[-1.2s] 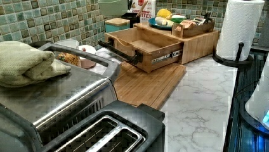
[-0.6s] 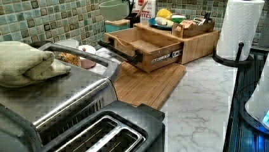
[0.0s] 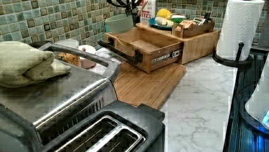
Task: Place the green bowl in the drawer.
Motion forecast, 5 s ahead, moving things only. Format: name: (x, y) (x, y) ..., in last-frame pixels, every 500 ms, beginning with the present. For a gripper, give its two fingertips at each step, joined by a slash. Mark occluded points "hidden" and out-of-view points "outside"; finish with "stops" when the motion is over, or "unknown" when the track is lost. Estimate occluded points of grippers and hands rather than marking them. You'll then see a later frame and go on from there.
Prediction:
green bowl: (119, 24) (129, 21) (142, 19) (136, 17) (137, 29) (139, 37) (142, 43) (144, 46) stops
black robot gripper: (132, 24)/(135, 24) (140, 23)/(142, 24) (151, 23)/(153, 24) (143, 22)/(146, 23) (144, 33)/(146, 34) (147, 41)/(149, 42) (150, 47)/(152, 48) (148, 49)/(156, 50) (144, 47)/(159, 50) stops

